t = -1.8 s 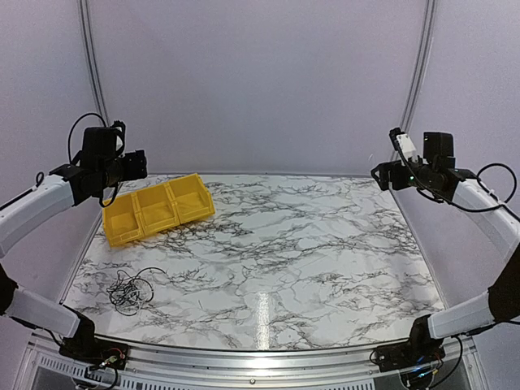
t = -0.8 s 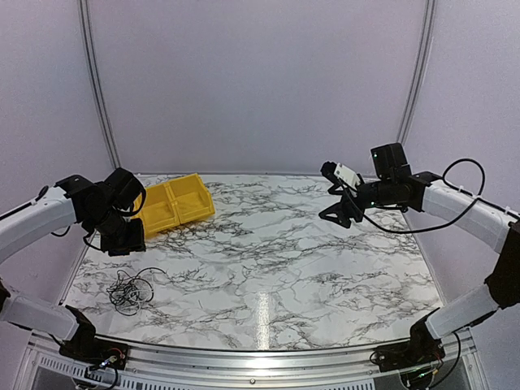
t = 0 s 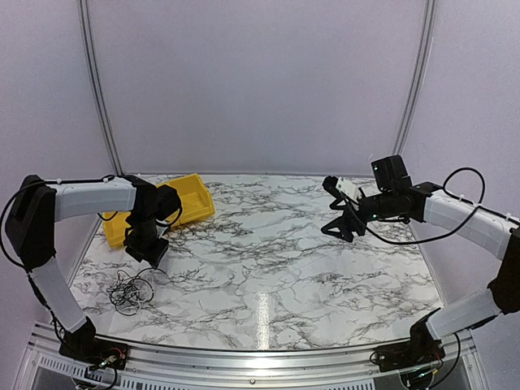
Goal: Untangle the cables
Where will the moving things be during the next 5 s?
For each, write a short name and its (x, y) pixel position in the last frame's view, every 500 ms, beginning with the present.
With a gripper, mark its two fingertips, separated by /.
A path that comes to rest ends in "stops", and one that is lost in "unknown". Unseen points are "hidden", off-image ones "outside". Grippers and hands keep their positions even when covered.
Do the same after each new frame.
short black cable: (141, 284) (143, 283) (149, 282) (150, 282) (150, 282) (150, 282) (150, 282) (151, 281) (163, 268) (186, 256) (205, 248)
thin black cable: (123, 285) (123, 285) (127, 286) (128, 286) (128, 286) (128, 286) (128, 286) (128, 285) (128, 281) (129, 277) (129, 276)
long dark green cable: (127, 295) (127, 295) (130, 296) (131, 296) (131, 296) (131, 296) (131, 296) (131, 295) (134, 291) stops
white cable: (141, 293) (143, 293) (148, 294) (149, 294) (149, 294) (149, 294) (149, 294) (150, 294) (156, 293) stops
robot's left gripper: (141, 261)/(155, 268) (149, 263)/(157, 270) (166, 263)/(166, 263) (175, 236)/(189, 242) (145, 261)/(159, 264) (145, 266)/(158, 264) (144, 276)/(155, 268) (149, 280)/(155, 274) (164, 264)/(164, 264) (187, 254)/(187, 254) (212, 240)/(212, 240)
robot's right gripper: (322, 231)/(331, 208) (323, 232)/(332, 210) (322, 232)/(332, 210) (302, 214)/(310, 197) (303, 224)/(310, 206) (306, 228)/(312, 211) (304, 231)/(311, 214) (303, 233)/(310, 216) (300, 230)/(306, 213) (253, 239)/(255, 221) (233, 247)/(232, 224)

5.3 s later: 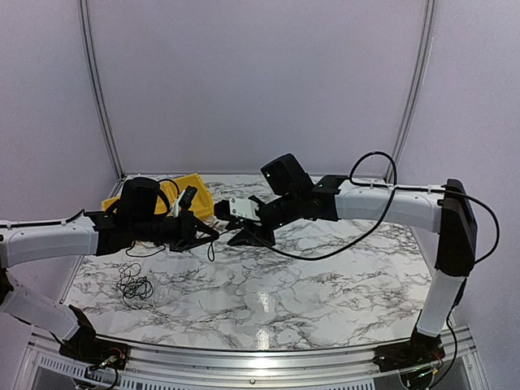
short black cable: (216, 243) (215, 232) (132, 208) (110, 195) (115, 203) (118, 216) (120, 220) stops
robot's left gripper: (218, 237)/(218, 237) (196, 220)/(196, 220) (142, 187)/(142, 187) (117, 174)/(118, 174) (122, 187)/(122, 187) (122, 203)/(122, 203) (129, 210)/(129, 210) (124, 211)/(132, 209) (112, 187)/(123, 183) (138, 239)/(150, 238) (133, 259)/(143, 261)
robot's right gripper: (229, 243)/(228, 229) (255, 232)/(255, 232) (260, 233)/(263, 215) (286, 227)/(289, 208) (295, 235)/(298, 216) (297, 243)/(300, 223) (298, 246)/(301, 226) (299, 247)/(301, 227) (299, 247)/(301, 227) (296, 249)/(298, 230) (293, 252)/(296, 233)

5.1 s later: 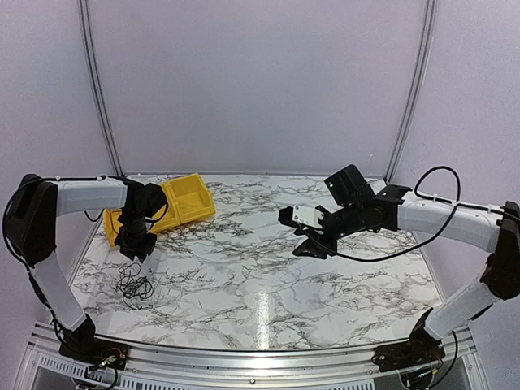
thin black cable: (129, 276) (131, 269) (143, 255) (197, 226) (219, 223) (234, 217) (239, 199) (246, 194) (247, 199) (245, 185) (250, 158)
robot's left gripper: (134, 259)/(142, 261) (133, 262)/(136, 264) (145, 235)/(145, 235) (199, 202)/(199, 202) (223, 198)/(223, 198) (224, 193)/(228, 192) (229, 199)/(231, 199) (212, 212)/(227, 209) (224, 191)/(239, 189) (240, 194)/(253, 192) (215, 238)/(228, 236)
robot's right gripper: (295, 253)/(297, 233) (296, 254)/(298, 234) (282, 241)/(284, 223) (245, 208)/(250, 192) (234, 209)/(239, 196) (231, 198)/(231, 198) (239, 188)/(239, 188) (257, 174)/(257, 174) (255, 185)/(255, 185) (252, 182)/(252, 182) (269, 119)/(269, 119)

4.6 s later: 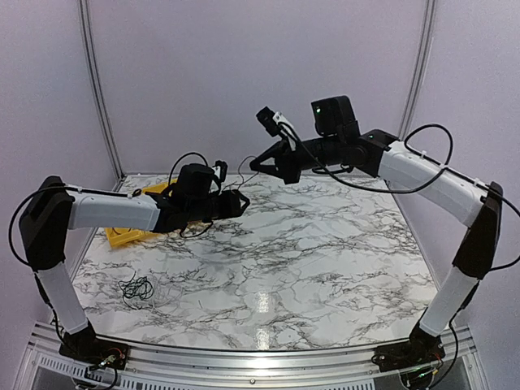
thin black cable: (244, 179) (252, 150) (261, 201) (263, 204) (264, 204) (255, 202) (220, 202) (171, 205) (156, 211) (135, 206) (126, 217)
robot's left gripper: (235, 204)/(248, 202) (210, 234)/(223, 232) (203, 184)/(217, 187) (237, 179)/(246, 186) (254, 194)/(258, 198) (261, 192)/(261, 192) (196, 189)/(196, 189) (148, 186)/(148, 186) (148, 197)/(148, 197) (129, 179)/(129, 179) (119, 208)/(119, 208)
robot's right gripper: (253, 166)/(253, 166) (270, 131)/(270, 130) (271, 182)/(271, 181) (272, 186)/(272, 186) (273, 186)/(274, 185) (276, 193)/(279, 185) (297, 213)/(305, 194) (296, 212)/(305, 193) (300, 215)/(309, 196) stops

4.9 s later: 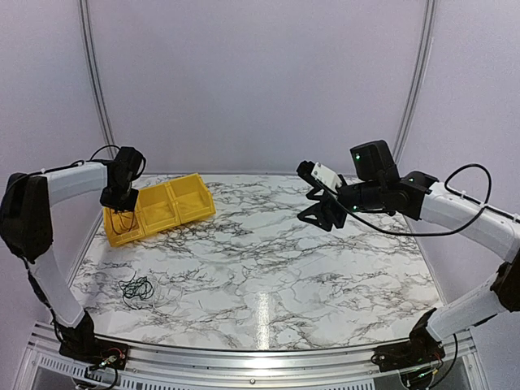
thin black cable: (126, 217) (125, 217) (133, 228) (136, 235) (136, 236) (136, 236) (128, 216) (125, 216) stops
robot's left gripper: (119, 205)/(119, 205) (110, 200)/(122, 202) (111, 215)/(118, 216) (120, 225)/(131, 224) (125, 243)/(136, 239) (136, 242)/(138, 242) (126, 211)/(126, 211) (116, 213)/(116, 213) (110, 210)/(119, 207) (132, 228)/(143, 226) (128, 263)/(139, 260)
robot's right gripper: (299, 216)/(309, 197) (299, 216)/(309, 197) (292, 222)/(300, 204) (298, 221)/(306, 202) (298, 222)/(306, 202) (298, 222)/(306, 203) (299, 224)/(307, 204) (300, 226)/(309, 206) (301, 227)/(310, 207) (286, 231)/(292, 211) (257, 248)/(260, 227)

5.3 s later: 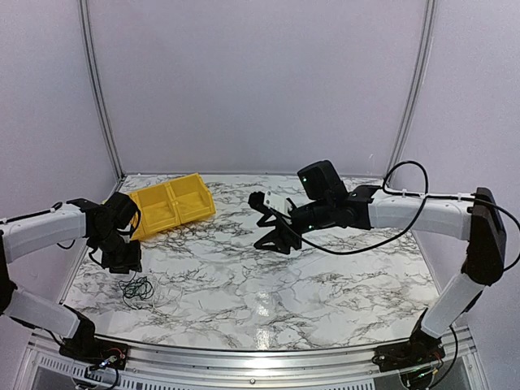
long dark green cable: (136, 290) (137, 289) (155, 247) (183, 241) (188, 241) (193, 239) (200, 233) (210, 237) (249, 219) (283, 209) (286, 211)
white cable: (160, 293) (160, 293) (157, 281) (166, 265) (169, 264) (172, 263) (178, 262) (187, 261) (231, 265) (280, 274) (301, 283)
robot's left gripper: (129, 271)/(140, 270) (138, 263)/(138, 263) (154, 183)/(154, 183) (178, 171)/(178, 171) (186, 165)/(186, 165) (178, 172)/(188, 164) (170, 214)/(187, 213) (204, 218)/(217, 218) (211, 249)/(220, 248) (206, 253)/(215, 253) (167, 174)/(196, 172)
robot's right gripper: (256, 246)/(259, 225) (258, 248)/(261, 227) (232, 189)/(239, 170) (196, 201)/(204, 187) (184, 191)/(193, 181) (184, 176)/(184, 176) (195, 159)/(196, 159) (198, 159)/(199, 159) outside outside (262, 27)/(263, 27)

